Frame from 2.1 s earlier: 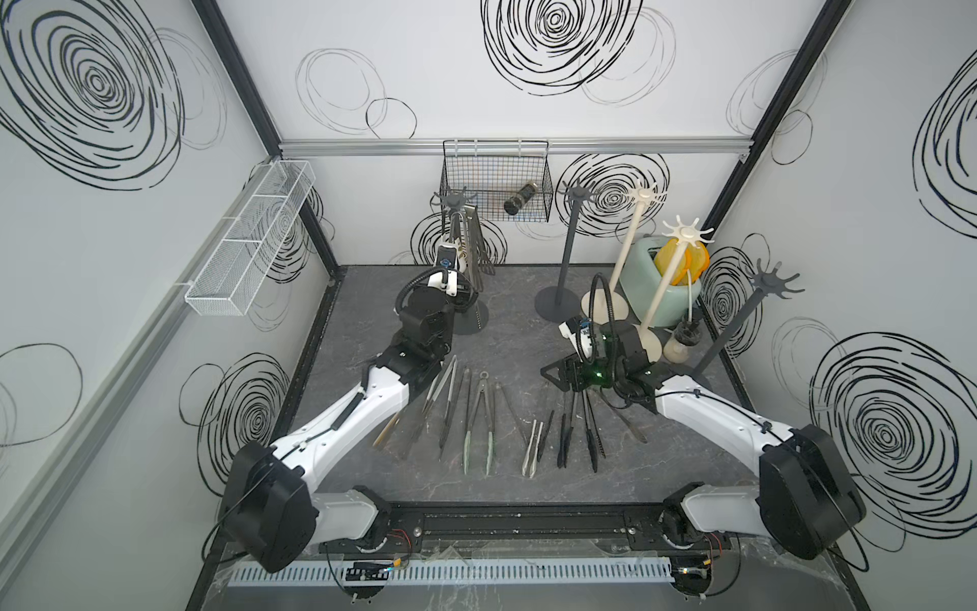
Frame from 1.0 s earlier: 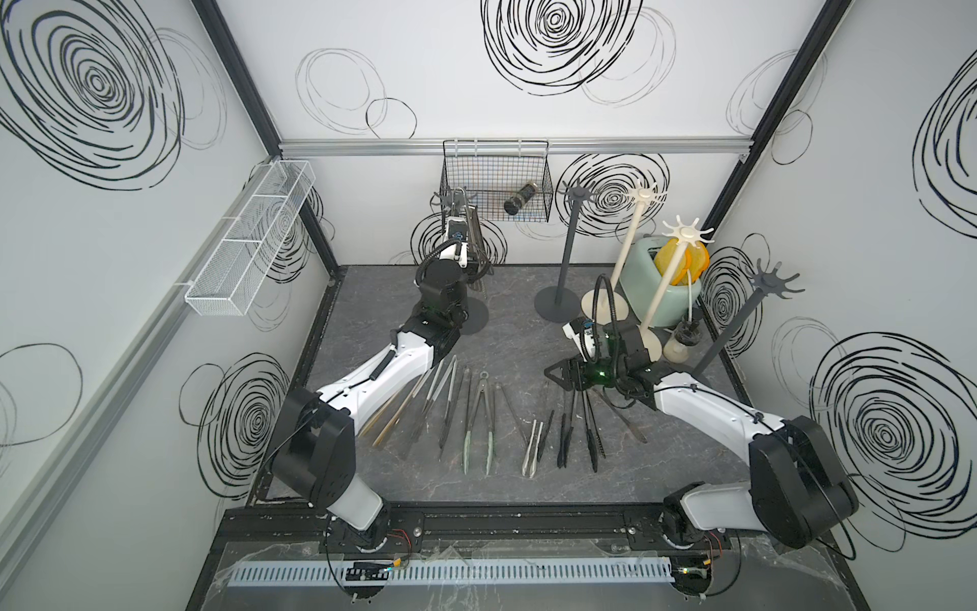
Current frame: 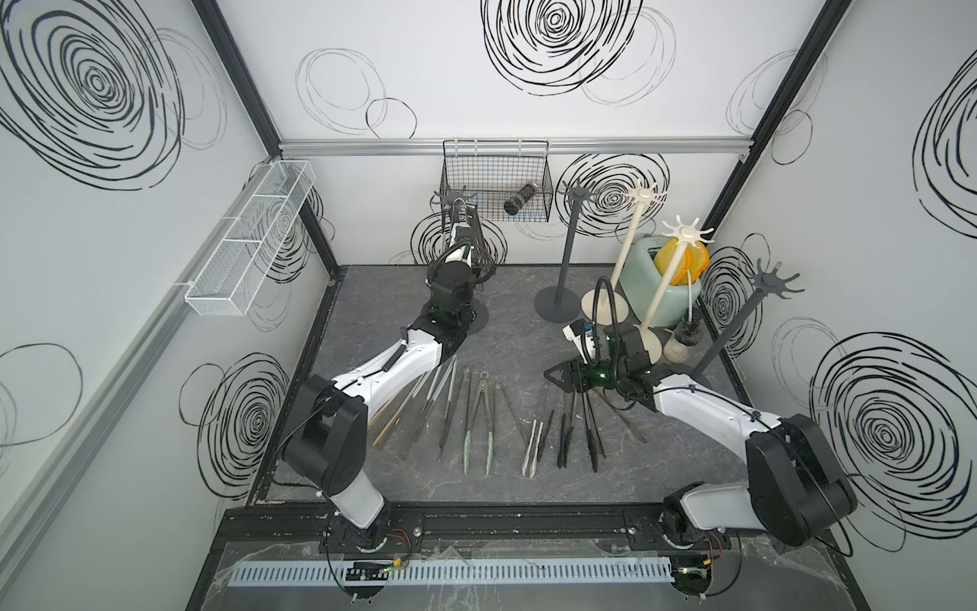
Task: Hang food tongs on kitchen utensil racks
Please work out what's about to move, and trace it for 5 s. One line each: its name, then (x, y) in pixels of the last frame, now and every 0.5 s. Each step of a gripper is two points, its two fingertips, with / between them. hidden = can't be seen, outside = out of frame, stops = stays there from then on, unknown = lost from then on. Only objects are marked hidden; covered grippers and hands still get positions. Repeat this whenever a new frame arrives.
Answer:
dark grey utensil rack: (565, 257) (565, 257) (565, 257) (565, 257) (565, 257) (565, 257) (565, 253) (547, 259) (525, 267) stops
robot's left gripper: (450, 245)/(450, 245) (447, 253)/(448, 253) (447, 261)/(453, 262) (443, 268)/(454, 269) (447, 313)/(467, 315) (458, 344)/(478, 348) (455, 346)/(476, 351) (455, 351)/(476, 355) (452, 364)/(472, 368) (449, 369)/(470, 374) (449, 372)/(470, 377)
robot's right gripper: (545, 375)/(559, 369) (545, 375)/(559, 370) (546, 375)/(560, 370) (551, 371)/(566, 367) (555, 319)/(580, 316) (553, 276)/(580, 272) (556, 260)/(571, 258) (559, 263)/(564, 262) (518, 279)/(523, 277) stops

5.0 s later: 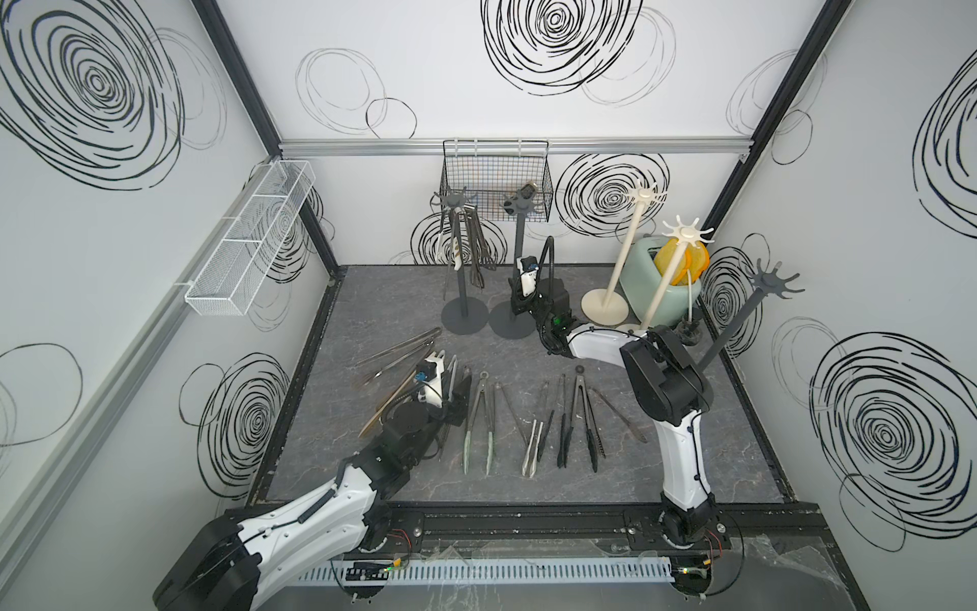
slotted steel tongs: (608, 417) (608, 417) (608, 417) (608, 417) (608, 417) (611, 413) (615, 409) (609, 383) (597, 343) (585, 302) (568, 265)
robot's left gripper: (449, 372)/(470, 377) (448, 372)/(471, 377) (448, 371)/(471, 376) (436, 358)/(457, 356) (437, 369)/(456, 366) (438, 372)/(457, 369) (439, 372)/(457, 370) (440, 373)/(459, 370) (441, 370)/(460, 368) (451, 367)/(469, 368) (456, 367)/(474, 370)
robot's right gripper: (513, 278)/(519, 276) (513, 276)/(519, 274) (519, 305)/(539, 298) (553, 323)/(574, 320) (604, 391)/(623, 393) (606, 403)/(626, 405) (616, 398)/(631, 402) (627, 394)/(629, 394) (634, 380)/(634, 380) (602, 281)/(603, 281) (565, 232)/(566, 231)

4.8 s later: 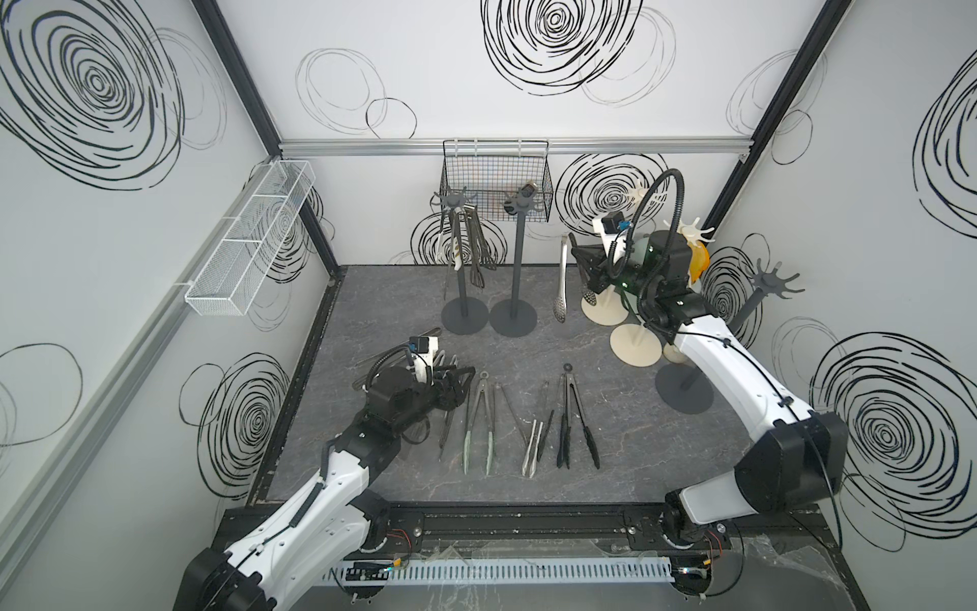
slotted steel tongs: (574, 278) (560, 244) (547, 245) (535, 243) stops
robot's left gripper: (456, 367)/(474, 370) (455, 366)/(473, 369) (455, 367)/(474, 370) (455, 367)/(474, 370) (455, 367)/(474, 370) (431, 339)/(454, 337) (408, 360)/(425, 358) (442, 385)/(456, 386) (446, 390)/(458, 391) (446, 396)/(452, 397) (452, 396)/(453, 396)
robot's right gripper: (573, 249)/(574, 249) (556, 215)/(557, 215) (544, 212)/(545, 211) (538, 221)/(539, 220) (535, 235)/(540, 231) (545, 272)/(555, 265) (564, 304)/(575, 298) (565, 329)/(576, 325) stops

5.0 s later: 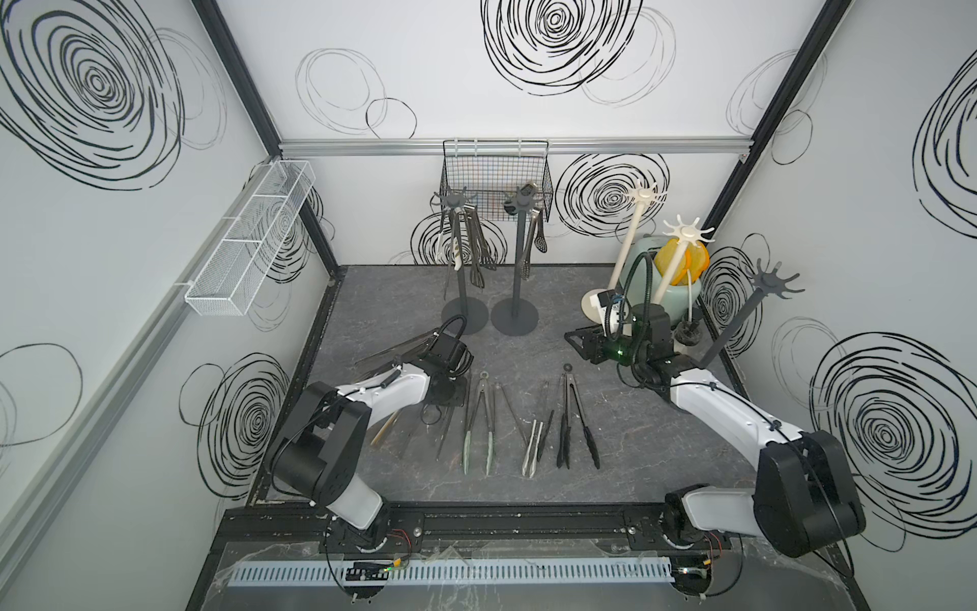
shiny silver tongs: (447, 386) (456, 373) (469, 342) (497, 309) (497, 255) (506, 234) (511, 230) (511, 232) (511, 241) (512, 247) (513, 250)
robot's left gripper: (452, 396)/(453, 396) (459, 376)/(460, 376) (475, 357)/(476, 357) (509, 323)/(510, 324) (506, 259)/(507, 259) (517, 239)/(518, 240) (518, 232)/(519, 232) (518, 238)/(519, 238) (517, 247)/(518, 248) (517, 255)/(518, 256) (514, 262)/(523, 265)

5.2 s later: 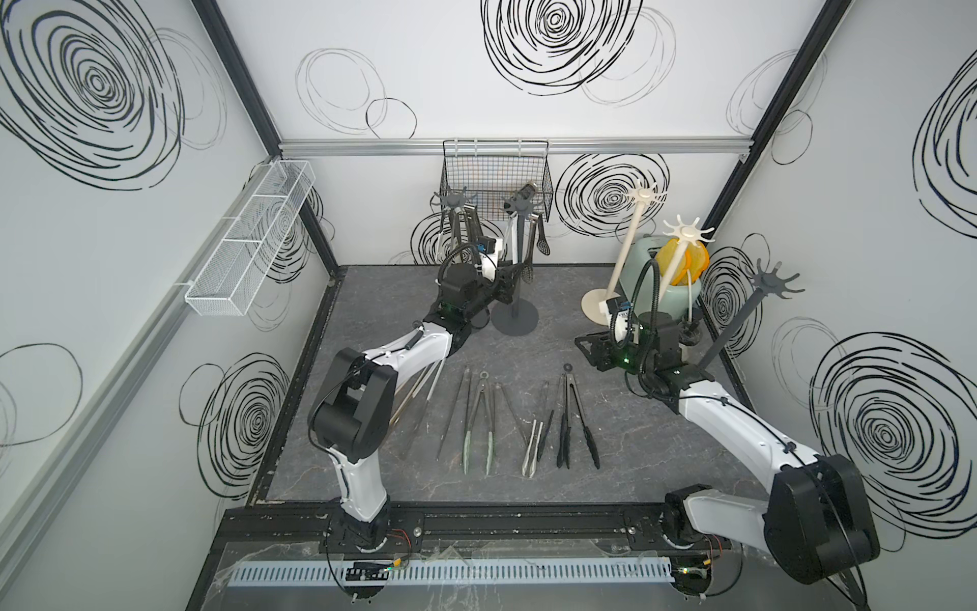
black-tipped tongs: (576, 419) (576, 419) (576, 419) (576, 419) (587, 408) (594, 364) (567, 302) (548, 279) stops
robot's left gripper: (515, 262)/(523, 266) (499, 285)/(511, 290) (485, 325)/(499, 329) (472, 351)/(486, 355) (469, 358)/(483, 363) (472, 365)/(486, 370) stops
robot's right gripper: (575, 341)/(586, 338) (567, 373)/(580, 371) (569, 404)/(583, 403) (574, 411)/(584, 410) (594, 403)/(597, 403) (600, 348)/(604, 347) (562, 282)/(566, 280) (547, 271)/(550, 269) stops

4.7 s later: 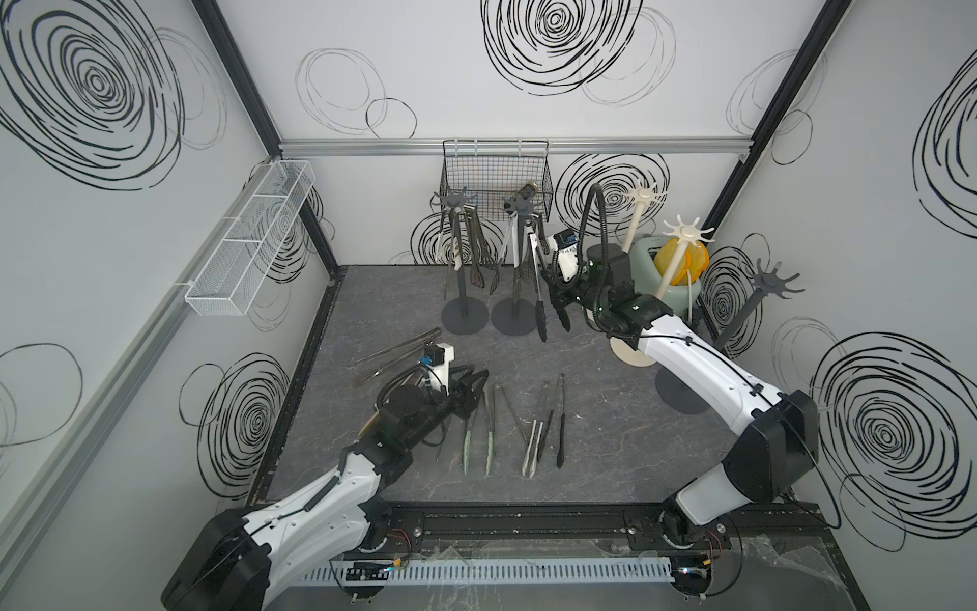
black-tipped tongs: (544, 278) (538, 275) (531, 269) (525, 261) stops
robot's right gripper: (543, 272)/(547, 270) (540, 268)/(543, 267) (535, 271)/(541, 269) (533, 284)/(549, 279) (577, 318)/(597, 314) (629, 342)/(652, 345) (679, 361)/(709, 375) (715, 345)/(744, 364) (717, 339)/(731, 348) (718, 342)/(725, 346) (695, 347)/(702, 350)

